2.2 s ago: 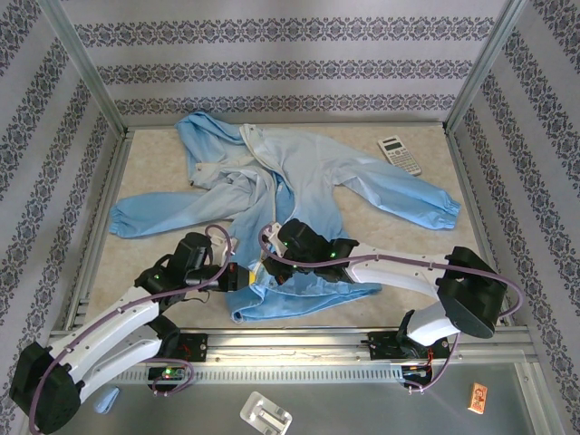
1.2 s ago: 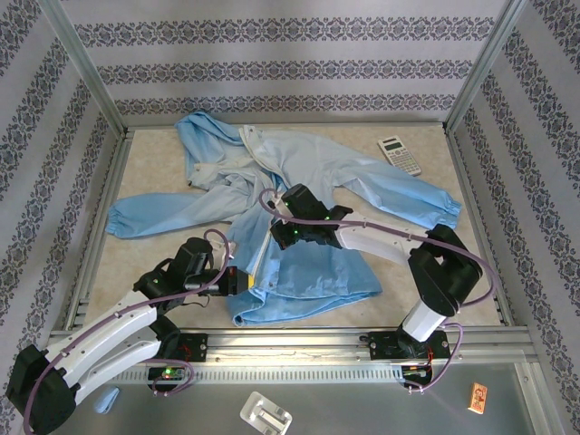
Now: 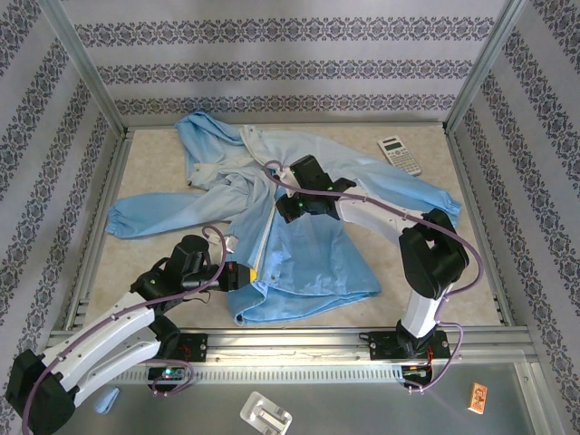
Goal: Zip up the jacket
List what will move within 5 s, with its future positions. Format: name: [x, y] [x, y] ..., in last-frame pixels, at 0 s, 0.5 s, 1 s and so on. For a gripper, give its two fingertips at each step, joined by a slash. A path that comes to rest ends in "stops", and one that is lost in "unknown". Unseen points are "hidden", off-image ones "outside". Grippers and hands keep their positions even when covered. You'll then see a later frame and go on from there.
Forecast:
blue and white hooded jacket: [283, 215] [283, 214] [284, 213] [284, 213] [284, 213] [285, 212] [285, 213] [286, 214] [289, 215] [295, 215] [301, 215]
robot's left gripper: [255, 276]/[255, 276] [254, 273]/[255, 273] [248, 270]/[260, 273] [254, 270]/[264, 273] [259, 262]/[259, 262] [258, 275]/[258, 275] [260, 282]/[260, 282] [257, 286]/[258, 286] [258, 282]/[258, 282] stops
robot's right gripper: [281, 206]/[282, 206] [280, 202]/[280, 202] [286, 207]/[286, 207] [281, 210]/[282, 210] [276, 195]/[276, 195] [284, 199]/[284, 199] [279, 197]/[279, 197] [282, 180]/[282, 180] [290, 155]/[291, 155] [308, 132]/[308, 132] [312, 118]/[312, 118]

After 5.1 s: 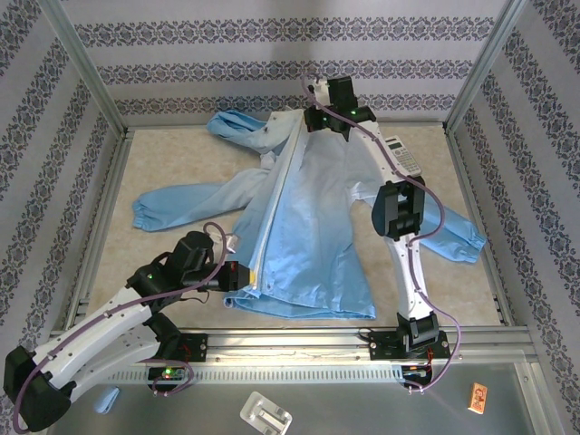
blue and white hooded jacket: [303, 215] [307, 211] [310, 207] [313, 208] [315, 215] [316, 222] stops
robot's left gripper: [253, 278]/[253, 279] [253, 278]/[253, 278] [267, 275]/[267, 275] [255, 276]/[256, 276] [253, 286]/[253, 286] [246, 287]/[247, 287] [235, 280]/[235, 280] [225, 268]/[225, 268] [215, 248]/[216, 248] [188, 224]/[204, 221] [158, 203]/[187, 203]
robot's right gripper: [310, 115]/[310, 115] [311, 121]/[311, 121] [323, 121]/[323, 121] [324, 100]/[324, 100] [326, 140]/[326, 140] [347, 117]/[348, 117] [345, 112]/[345, 112] [345, 111]/[345, 111] [349, 104]/[350, 104] [360, 90]/[376, 91] [367, 121]/[386, 122]

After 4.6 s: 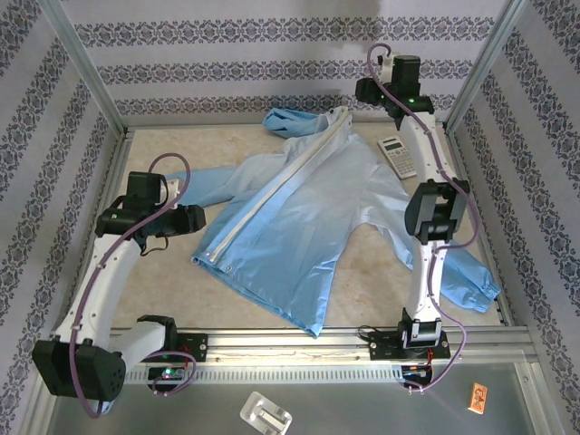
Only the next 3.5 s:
robot's left gripper: [186, 222]/[202, 219] [151, 199]/[184, 200] [156, 214]/[191, 217] [160, 216]/[193, 215] [167, 215]/[199, 214] [175, 203]/[205, 204] stops
robot's right gripper: [362, 87]/[379, 88] [368, 133]/[389, 133] [382, 197]/[415, 199] [378, 213]/[411, 213] [377, 205]/[409, 205] [377, 197]/[408, 198] stops

